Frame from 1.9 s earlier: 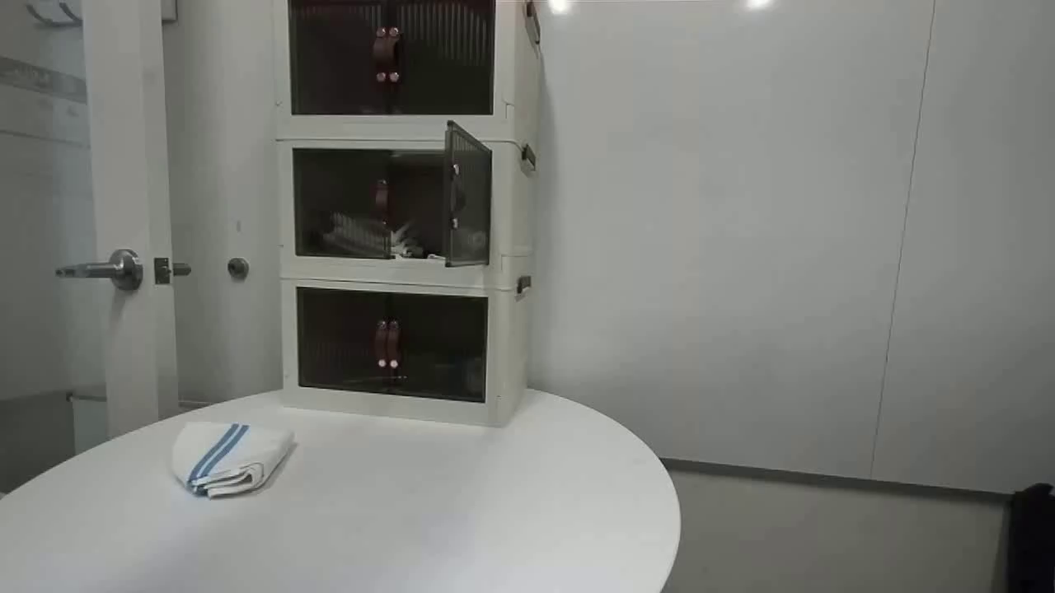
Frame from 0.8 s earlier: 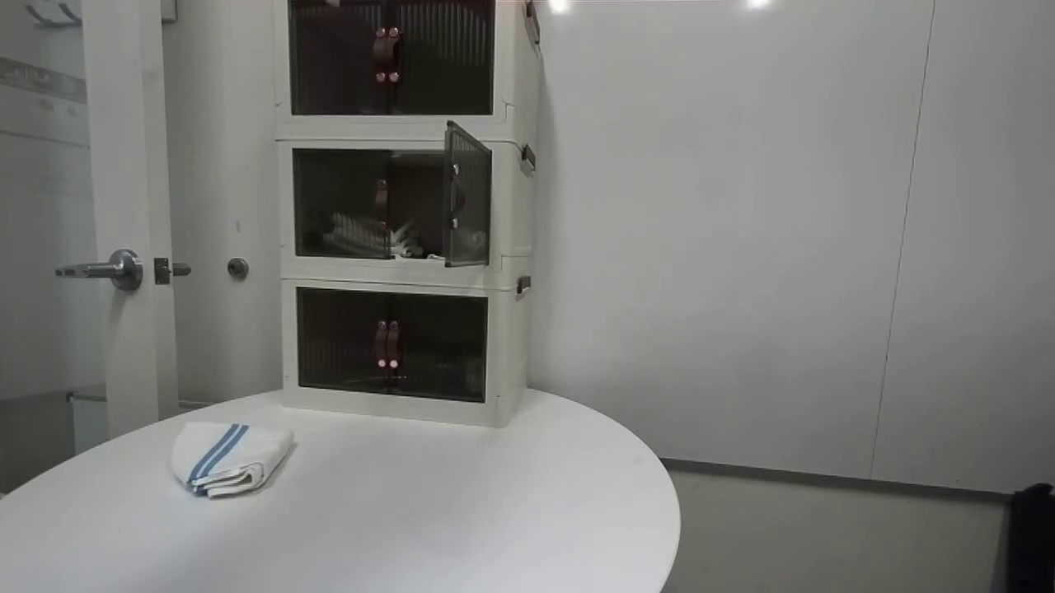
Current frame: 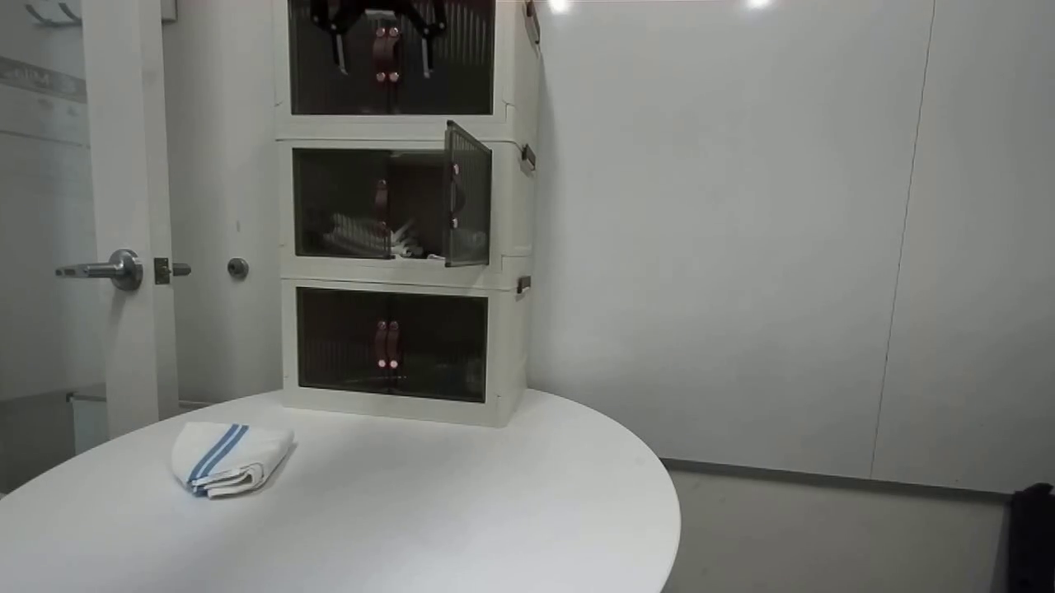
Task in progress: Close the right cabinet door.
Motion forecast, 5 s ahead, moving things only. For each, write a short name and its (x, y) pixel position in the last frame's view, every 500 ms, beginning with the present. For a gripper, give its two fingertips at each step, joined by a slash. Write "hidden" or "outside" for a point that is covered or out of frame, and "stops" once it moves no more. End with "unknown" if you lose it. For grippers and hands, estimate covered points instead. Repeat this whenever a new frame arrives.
dark translucent cabinet door: (468, 199) (468, 199) (460, 200) (451, 200) (442, 201) stops
gripper: (425, 77)/(352, 76) (461, 118)/(395, 120) (464, 161)/(402, 165) (452, 157)/(392, 161) (411, 134)/(350, 134) (372, 138)/(308, 124) (357, 78)/(282, 38) (419, 50)/(344, 24) (452, 138)/(392, 130) (450, 210)/(397, 213) (437, 231)/(388, 240)

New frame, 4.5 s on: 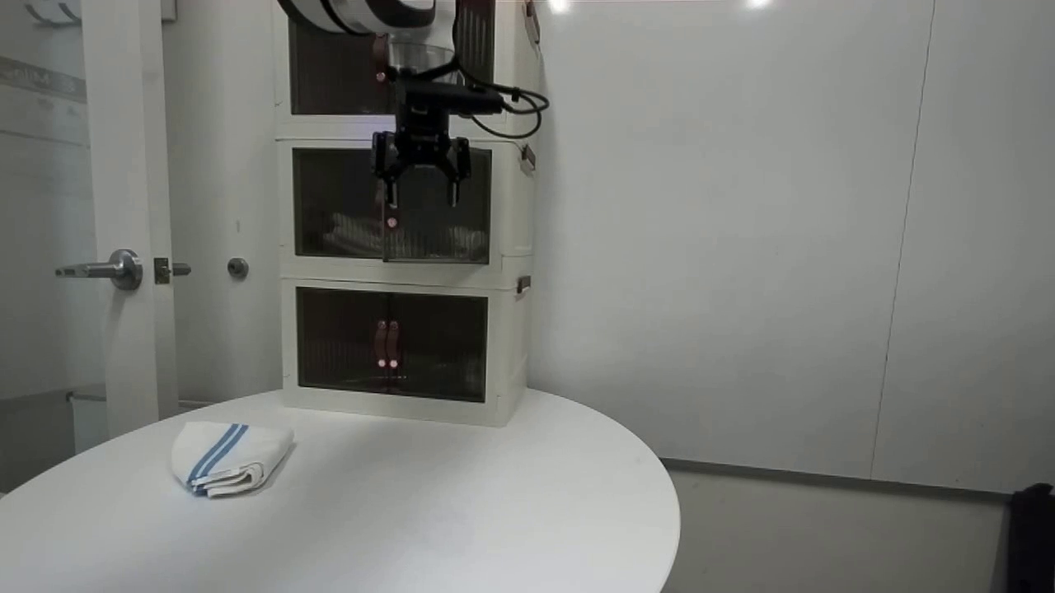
gripper: (450, 207)/(397, 210) (438, 231)/(389, 239) (429, 232)/(379, 240) (430, 227)/(381, 234) (431, 223)/(382, 230) (427, 219)/(378, 226) (424, 217)/(376, 225) (436, 205)/(390, 213) (440, 201)/(394, 209) (439, 210)/(393, 216) (435, 255)/(382, 253)

